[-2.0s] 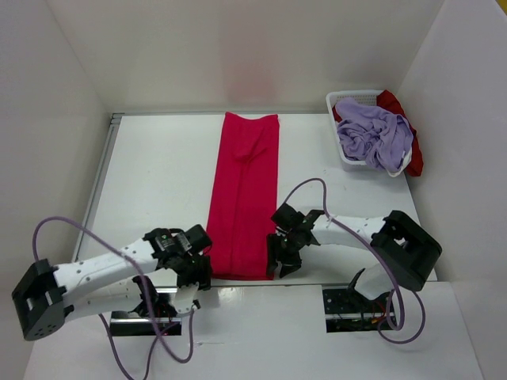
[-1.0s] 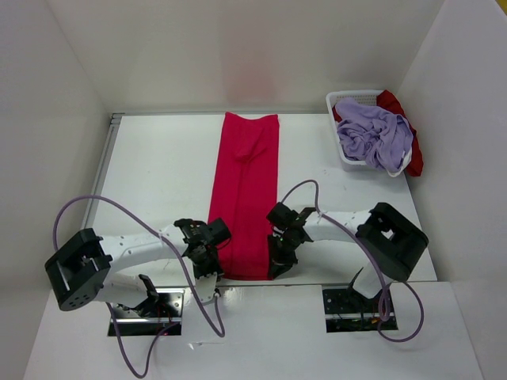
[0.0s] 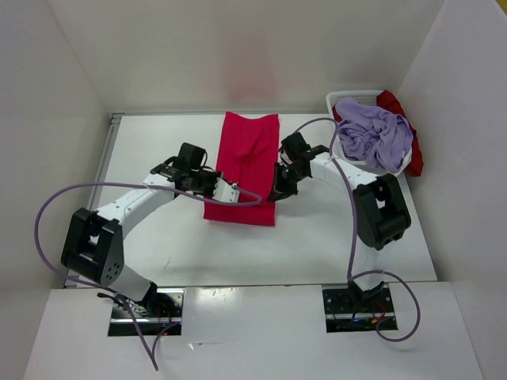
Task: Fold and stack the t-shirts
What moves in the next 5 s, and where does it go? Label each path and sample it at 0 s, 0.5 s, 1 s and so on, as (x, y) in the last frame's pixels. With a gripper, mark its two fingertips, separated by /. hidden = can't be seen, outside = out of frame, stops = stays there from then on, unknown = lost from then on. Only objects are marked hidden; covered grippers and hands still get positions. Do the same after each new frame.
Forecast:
bright red t-shirt: (246, 171) (246, 168) (246, 168) (246, 168) (246, 168) (246, 168) (246, 169) (245, 172) (247, 197) (248, 207) (250, 206)
robot's left gripper: (219, 186)/(219, 186) (225, 175)/(225, 175) (225, 171)/(225, 174) (214, 161)/(215, 173) (212, 180)/(208, 198) (213, 211)/(207, 228) (214, 208)/(212, 214) (215, 218)/(215, 218) (210, 245)/(210, 245) (213, 227)/(213, 227) (224, 184)/(224, 184)
robot's right gripper: (269, 200)/(269, 200) (274, 187)/(274, 187) (273, 180)/(278, 182) (279, 172)/(286, 175) (273, 213)/(285, 216) (264, 213)/(278, 218) (264, 216)/(274, 220) (271, 220)/(271, 220) (271, 253)/(271, 253) (273, 253)/(273, 253) (278, 212)/(278, 212)

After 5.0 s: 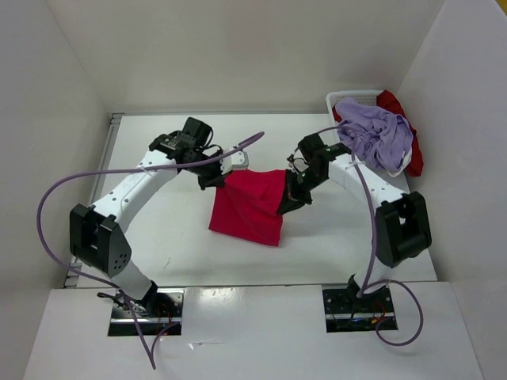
bright red t-shirt: (250, 206) (250, 202) (250, 198) (247, 194) (246, 193) (246, 192) (245, 186) (244, 178) (244, 174) stops
robot's left gripper: (223, 186)/(223, 186) (229, 174)/(229, 174) (230, 172)/(230, 172) (224, 170)/(224, 170) (224, 170)/(224, 170) (224, 171)/(224, 171) (219, 154)/(219, 154) (205, 147)/(215, 154) (200, 143)/(214, 152) (209, 176)/(222, 180) (223, 180)/(223, 180)
robot's right gripper: (278, 213)/(278, 213) (279, 198)/(279, 198) (282, 169)/(287, 173) (274, 172)/(287, 176) (275, 178)/(280, 179) (273, 178)/(273, 178) (270, 151)/(270, 151) (266, 140)/(270, 142) (276, 153)/(278, 153) (282, 159)/(286, 160) (294, 140)/(300, 142)

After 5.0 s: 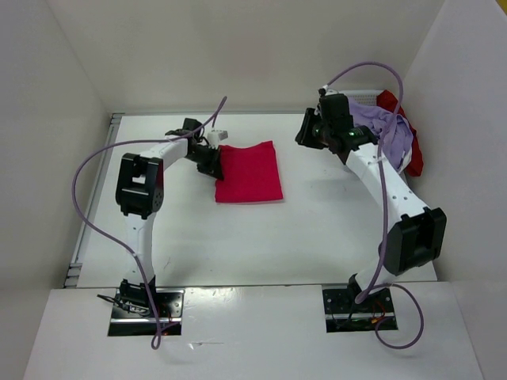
bright red t-shirt: (248, 174) (207, 161) (159, 142) (145, 140) (135, 139) stops
purple t-shirt: (374, 135) (374, 135) (374, 135) (374, 135) (374, 135) (374, 135) (373, 135) (373, 131) (373, 129) (371, 133) (366, 128)
robot's left gripper: (224, 180)/(224, 180) (173, 156)/(173, 156) (132, 144)/(132, 144) (112, 145)/(112, 145) (102, 140)/(109, 141) (106, 127)/(120, 129) (211, 98)/(221, 110) (225, 113)/(234, 125) (225, 99)/(235, 115) (226, 104)/(236, 120) (222, 104)/(232, 120)
robot's right gripper: (297, 138)/(303, 139) (307, 138)/(314, 139) (312, 130)/(319, 131) (312, 129)/(320, 130) (310, 132)/(321, 134) (322, 116)/(344, 121) (368, 137)/(388, 148) (390, 133)/(390, 133) (401, 91)/(406, 94) (379, 127)/(390, 133) (379, 152)/(379, 152)

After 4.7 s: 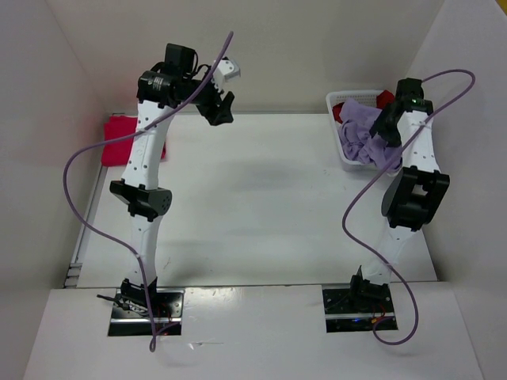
purple t-shirt: (371, 135) (363, 124) (355, 114) (277, 118) (229, 175) (212, 206) (212, 206) (211, 206) (220, 198) (231, 186) (233, 172)
robot's left gripper: (223, 104)/(233, 120) (222, 104)/(232, 120) (222, 106)/(232, 122) (175, 85)/(190, 102) (156, 84)/(173, 100) (204, 169)/(208, 190) (179, 224)/(186, 243) (176, 239)/(176, 240) (177, 163)/(180, 167) (166, 152)/(178, 168) (217, 195)/(222, 215)
robot's right gripper: (374, 138)/(387, 145) (382, 147)/(382, 147) (403, 48)/(403, 48) (283, 37)/(283, 37) (270, 67)/(298, 67) (274, 169)/(296, 168) (278, 219)/(299, 222) (279, 219)/(279, 219) (294, 207)/(294, 207) (301, 199)/(301, 199) (300, 140)/(300, 140)

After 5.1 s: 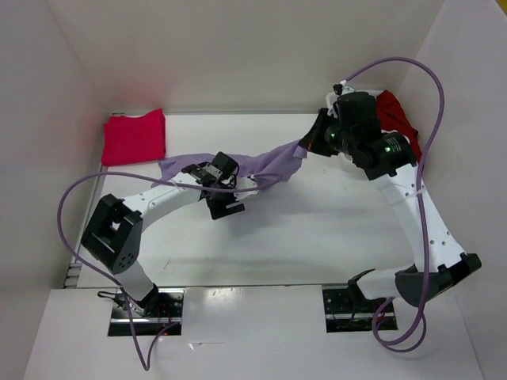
purple t-shirt: (233, 169) (283, 152) (317, 150) (320, 157) (328, 167) (323, 169) (332, 184) (326, 188) (296, 172) (265, 155) (234, 188)
robot's left gripper: (218, 195)/(223, 215) (224, 179)/(233, 200) (236, 191)/(243, 212) (281, 192)/(286, 212) (300, 199)/(300, 200) (246, 173)/(246, 173) (277, 167)/(281, 185) (317, 199)/(316, 219) (326, 233)/(326, 233) (220, 135)/(220, 135) (210, 191)/(213, 207)
robot's right gripper: (301, 142)/(301, 142) (314, 86)/(314, 86) (323, 59)/(323, 59) (335, 65)/(335, 65) (358, 86)/(358, 86) (351, 86)/(351, 86) (337, 116)/(337, 116) (383, 143)/(383, 143) (376, 143)/(376, 143) (331, 123)/(331, 123) (313, 148)/(313, 148)

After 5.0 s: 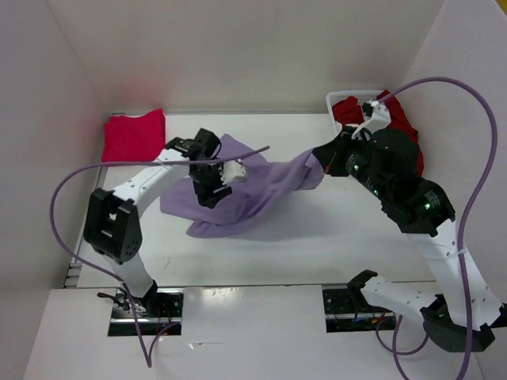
purple t-shirt: (234, 188) (238, 196) (238, 197) (237, 195) (236, 198) (235, 200) (235, 200) (246, 172) (248, 107) (245, 140) (248, 171)
robot's left gripper: (210, 192)/(213, 207) (185, 195)/(193, 213) (169, 217)/(170, 219) (170, 191)/(170, 191) (181, 149)/(196, 160) (169, 226)/(172, 249) (170, 223)/(174, 245) (175, 232)/(175, 232) (134, 59)/(134, 59) (153, 165)/(153, 165) (143, 218)/(143, 218)
robot's right gripper: (313, 148)/(313, 148) (308, 163)/(308, 163) (310, 165)/(310, 165) (311, 165)/(311, 165) (305, 178)/(305, 178) (297, 180)/(297, 180) (296, 179)/(296, 179) (299, 174)/(299, 174) (356, 38)/(356, 38) (331, 155)/(331, 155) (318, 214)/(318, 214)

